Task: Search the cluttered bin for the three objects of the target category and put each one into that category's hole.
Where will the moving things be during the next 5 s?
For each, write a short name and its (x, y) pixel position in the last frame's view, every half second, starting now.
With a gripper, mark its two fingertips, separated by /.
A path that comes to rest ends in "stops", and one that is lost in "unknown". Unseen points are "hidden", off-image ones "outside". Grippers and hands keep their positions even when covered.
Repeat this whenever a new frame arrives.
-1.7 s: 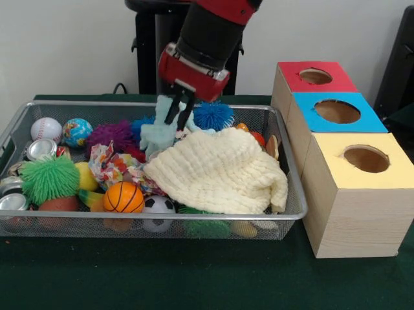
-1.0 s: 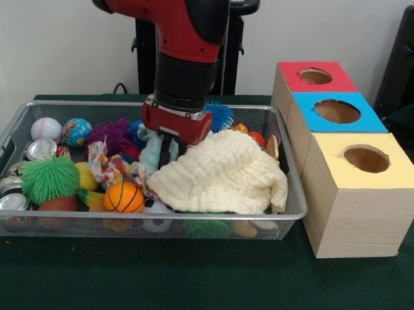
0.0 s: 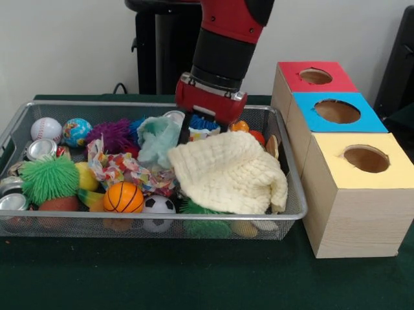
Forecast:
light blue cloth: (158, 142) (141, 143) (137, 143) stops
crumpled colorful wrapper: (198, 139) (183, 140) stops
gripper: (206, 158)/(182, 149) (199, 133)/(175, 122) (175, 120)/(151, 108) (131, 128)/(107, 115) (85, 146)/(61, 132) (70, 161)/(46, 148) (61, 169)/(37, 155) (52, 175)/(28, 163) (57, 191)/(32, 179) (74, 203)/(50, 193) (70, 200)/(48, 190)

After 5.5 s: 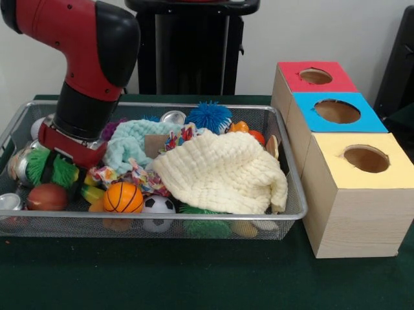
cream knitted cloth: (222, 173) (222, 173) (222, 173) (222, 173) (222, 173) (223, 173) (224, 173) (226, 173) (232, 170) (239, 167) (237, 170)
polka-dot wrapper: (124, 173) (127, 173) (130, 173) (130, 173) (129, 173) (129, 171) (129, 170) (131, 169) (138, 169) (140, 169) (136, 169)
crumpled colorful wrapper: (180, 140) (180, 140) (180, 140) (180, 140) (180, 140) (180, 140) (180, 140) (182, 139) (179, 140) (185, 138) (180, 149)
orange toy basketball: (124, 200) (124, 200) (124, 200) (124, 200) (124, 200) (135, 200) (136, 197) (139, 194) (125, 198) (116, 199) (114, 199)
toy soccer ball: (157, 214) (157, 214) (157, 214) (157, 214) (157, 214) (165, 214) (167, 214) (168, 214) (163, 214) (163, 214) (157, 214)
yellow ball: (75, 172) (80, 167) (87, 169) stops
gripper: (66, 195)/(45, 184) (76, 183)/(56, 172) (87, 163)/(67, 151) (95, 175)/(73, 164) (111, 196)/(88, 188) (141, 201)/(118, 194) (143, 193)/(121, 187) (149, 188)/(126, 182) (191, 155)/(168, 148) (197, 154)/(174, 147) (189, 177)/(166, 171)

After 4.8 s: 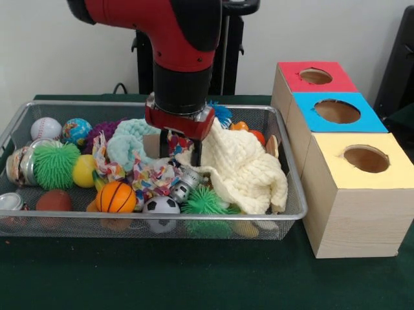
cream knitted cloth: (237, 168) (237, 174) (237, 174) (236, 174) (222, 175) (205, 177) (186, 178) (180, 179) (181, 179) (186, 178) (193, 179)
light blue cloth: (137, 143) (135, 143) (135, 143) (131, 141) (123, 140) (121, 139) (122, 137) (129, 138) (132, 138) (131, 139) (128, 141)
polka-dot wrapper: (138, 170) (133, 169) (133, 169) (129, 167) (88, 162) (49, 158) (30, 153) (27, 159) (31, 164) (35, 163) (37, 162)
crumpled colorful wrapper: (180, 144) (179, 157) (179, 157) (177, 155) (149, 149) (143, 146) (139, 142) (134, 142) (135, 144) (143, 142) (146, 142)
orange toy basketball: (116, 199) (111, 198) (111, 198) (106, 198) (87, 198) (70, 196) (73, 197) (78, 198) (77, 198) (82, 198) (83, 198)
toy soccer ball: (161, 214) (150, 214) (149, 214) (147, 214) (130, 214) (122, 214) (122, 214) (125, 214) (127, 214) (133, 214) (135, 214)
green spiky ball: (56, 166) (56, 166) (56, 166) (56, 167) (51, 166) (45, 168) hidden hidden hidden hidden hidden
silver toy robot: (186, 185) (177, 190) (177, 190) (170, 188) (129, 182) (91, 172) (65, 166) (58, 178) (63, 183) (74, 183) (79, 183)
gripper: (188, 165)/(166, 159) (191, 189)/(168, 184) (189, 189)/(167, 184) (182, 186)/(159, 179) (142, 181)/(120, 170) (105, 173)/(84, 159) (84, 166)/(63, 152) (76, 181)/(55, 168) (83, 191)/(65, 180) (97, 187)/(77, 177) (117, 181)/(95, 172)

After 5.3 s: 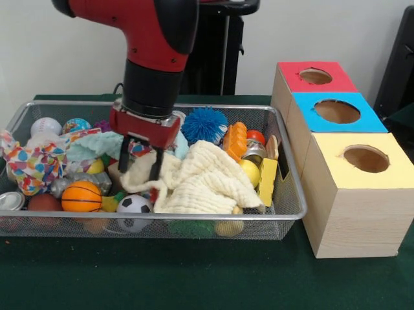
cream knitted cloth: (198, 179) (202, 179) (202, 180) (204, 184) (212, 184) (220, 184) (227, 177) (224, 171) (217, 179) (220, 187) (237, 186)
crumpled colorful wrapper: (146, 143) (149, 144) (149, 145) (146, 150) (148, 148) (149, 147) (151, 145) (147, 159) (143, 168) stops
toy soccer ball: (135, 214) (135, 214) (132, 214) (125, 213) stops
gripper: (148, 180)/(124, 172) (171, 162)/(147, 155) (173, 183)/(152, 176) (166, 199)/(166, 199) (181, 194)/(181, 194) (188, 192)/(188, 192) (200, 153)/(200, 153) (204, 126)/(204, 126) (181, 189)/(181, 189) (183, 211)/(183, 211) (234, 209)/(234, 209)

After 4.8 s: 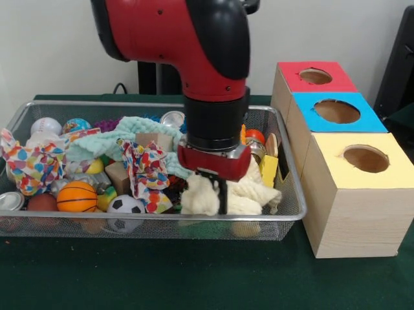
cream knitted cloth: (230, 189) (247, 181) (245, 177) (230, 177) (221, 175) (213, 174) (211, 175) stops
crumpled colorful wrapper: (144, 169) (144, 169) (144, 169) (144, 169) (142, 169) (136, 169) stops
gripper: (213, 213)/(213, 213) (262, 189)/(262, 189) (250, 163)/(250, 163) (221, 159)/(221, 159) (204, 165)/(190, 159) (184, 167)/(164, 156) (178, 158)/(156, 147) (169, 143)/(147, 133) (175, 132)/(153, 122) (168, 136)/(148, 126) (152, 144)/(134, 133)

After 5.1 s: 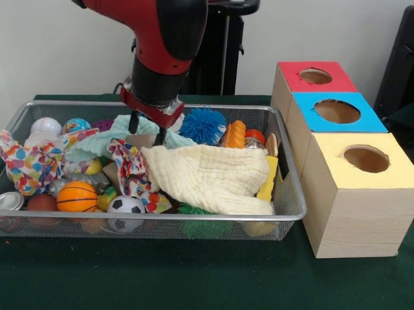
light blue cloth: (129, 139) (128, 140) (127, 142) (128, 145) (127, 147) (129, 149) (128, 150) (127, 149) stops
polka-dot wrapper: (36, 161) (36, 161) (34, 159) (33, 152) stops
crumpled colorful wrapper: (133, 169) (133, 169) (132, 170) (125, 173) (121, 175) (124, 179) (129, 188) (131, 186) (124, 177) stops
orange toy basketball: (77, 198) (77, 198) (76, 199) (86, 199) (91, 199) stops
silver toy robot: (79, 183) (78, 183) (73, 184) (69, 184) (66, 183) (65, 181) (65, 186) stops
gripper: (151, 145)/(133, 134) (145, 153)/(126, 142) (138, 160)/(119, 149) (124, 172)/(109, 162) (119, 180)/(106, 172) (122, 183)/(114, 178) (137, 178)/(137, 178) (153, 180)/(153, 180) (173, 179)/(173, 179) (195, 167)/(172, 159) (183, 162)/(160, 153)

